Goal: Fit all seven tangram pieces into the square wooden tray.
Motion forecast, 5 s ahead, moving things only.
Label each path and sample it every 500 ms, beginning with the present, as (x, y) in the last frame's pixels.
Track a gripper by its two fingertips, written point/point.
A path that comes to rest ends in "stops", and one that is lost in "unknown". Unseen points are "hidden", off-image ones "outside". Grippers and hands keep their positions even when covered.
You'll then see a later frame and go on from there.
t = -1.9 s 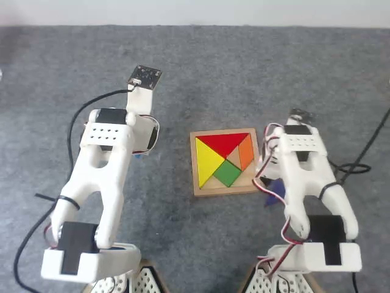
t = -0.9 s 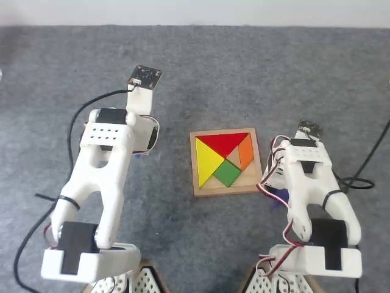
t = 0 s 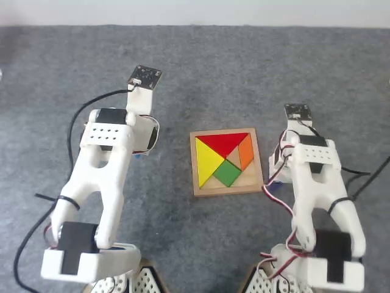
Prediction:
purple triangle piece: (279, 181) (277, 178) (275, 180) (274, 184) (275, 191) (277, 198) (279, 204) (282, 211) (283, 215) hidden hidden
right gripper: (288, 177)/(276, 176) (282, 168)/(269, 168) (280, 169)/(267, 170) (278, 172)/(265, 174) (278, 181)/(265, 184) (279, 190)/(267, 193) (284, 195)/(271, 197) (288, 200)/(275, 201) (289, 204)/(277, 206) (285, 209)/(273, 214) (280, 213)/(270, 222)

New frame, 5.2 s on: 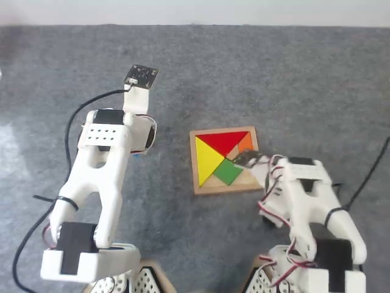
purple triangle piece: hidden hidden hidden (272, 186) (271, 187) (274, 188) (277, 189) (280, 191) (281, 191) (279, 192) (278, 190)
right gripper: (278, 215)/(269, 225) (276, 203)/(265, 210) (273, 190)/(262, 196) (271, 178)/(258, 182) (267, 178)/(254, 182) (269, 179)/(257, 181) (275, 181)/(263, 183) (283, 184)/(270, 184) (286, 186)/(273, 185) (283, 187)/(270, 188) (282, 185)/(270, 187)

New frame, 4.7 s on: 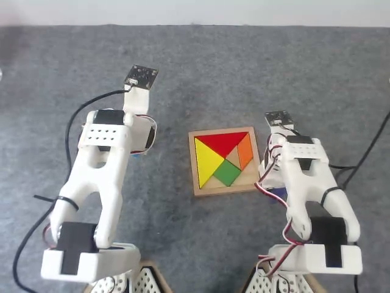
purple triangle piece: (278, 192) (278, 186) (271, 182) (260, 181) (251, 178) (248, 177) (246, 181) (247, 180) (247, 181) (247, 179) (246, 177)
small blue triangle piece: (135, 150) (135, 150) (135, 150) (135, 150) (135, 150) (135, 150) (135, 150) (135, 150) (135, 150) (145, 154) (156, 159)
left gripper: (129, 147)/(140, 150) (129, 147)/(140, 150) (128, 148)/(139, 150) (128, 147)/(139, 150) (128, 147)/(139, 150) (128, 147)/(139, 150) (128, 147)/(139, 150) (128, 147)/(139, 150) (128, 147)/(139, 150) (139, 151)/(150, 154) (151, 154)/(161, 159)
right gripper: (282, 187)/(269, 189) (283, 181)/(271, 183) (277, 176)/(265, 177) (266, 175)/(254, 175) (257, 173)/(245, 171) (253, 173)/(241, 168) (250, 176)/(239, 170) (249, 171)/(238, 166) (253, 177)/(242, 172) (270, 177)/(258, 173) (287, 178)/(275, 174)

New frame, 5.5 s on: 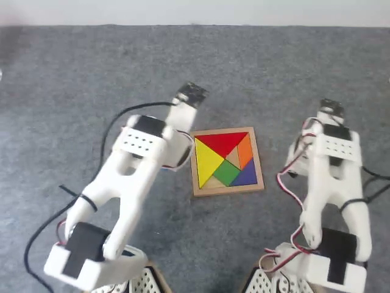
small blue triangle piece: (166, 163) hidden hidden hidden hidden hidden hidden (196, 185) stops
left gripper: (162, 158)/(172, 163) (179, 164)/(186, 172) (196, 171)/(199, 180) (206, 174)/(207, 185) (205, 173)/(207, 185) (205, 172)/(207, 184) (201, 169)/(204, 181) (194, 165)/(198, 175) (187, 168)/(193, 177) (180, 174)/(186, 182) (175, 180)/(183, 187)
right gripper: (304, 178)/(291, 175) (309, 183)/(297, 179) (314, 188)/(302, 182) (317, 190)/(305, 184) stops

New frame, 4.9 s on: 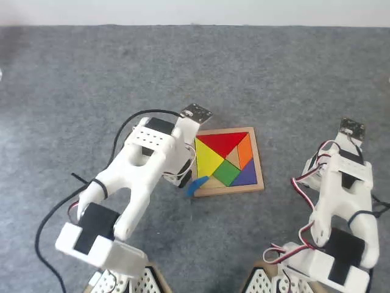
small blue triangle piece: (196, 185) (197, 186) (204, 188) (207, 190) (209, 191) (212, 190) (216, 190) hidden hidden hidden (211, 187)
left gripper: (174, 179)/(182, 187) (180, 184)/(187, 190) (188, 181)/(195, 187) (191, 186)/(198, 192) (184, 188)/(192, 193) (147, 167)/(158, 169) (110, 145)/(123, 144) (95, 142)/(109, 139) (94, 150)/(108, 148) (93, 159)/(107, 157) (93, 159)/(107, 157)
right gripper: (317, 192)/(305, 186) (317, 192)/(305, 186) (317, 192)/(305, 186) (317, 192)/(305, 186) (313, 190)/(301, 185) (294, 184)/(282, 181) (275, 177)/(262, 177) (258, 178)/(246, 181) (242, 186)/(232, 191) (227, 193)/(219, 201) (228, 186)/(220, 194)

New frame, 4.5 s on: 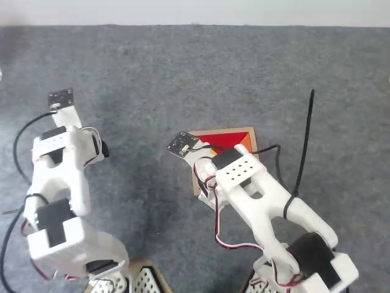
left gripper: (93, 159)/(107, 157) (93, 159)/(107, 157) (93, 159)/(107, 157) (93, 159)/(107, 157) (93, 159)/(107, 157) (93, 159)/(107, 157) (94, 155)/(108, 152) (118, 142)/(134, 142) (123, 153)/(138, 154) (124, 157)/(139, 158) (123, 158)/(139, 159)
right gripper: (227, 193)/(219, 201) (228, 186)/(220, 194) (226, 185)/(219, 193) (227, 179)/(218, 187) (226, 192)/(218, 200) (224, 188)/(216, 196) (226, 178)/(218, 186) (259, 155)/(247, 160) (275, 174)/(263, 178) (286, 182)/(274, 184) (295, 188)/(283, 188)

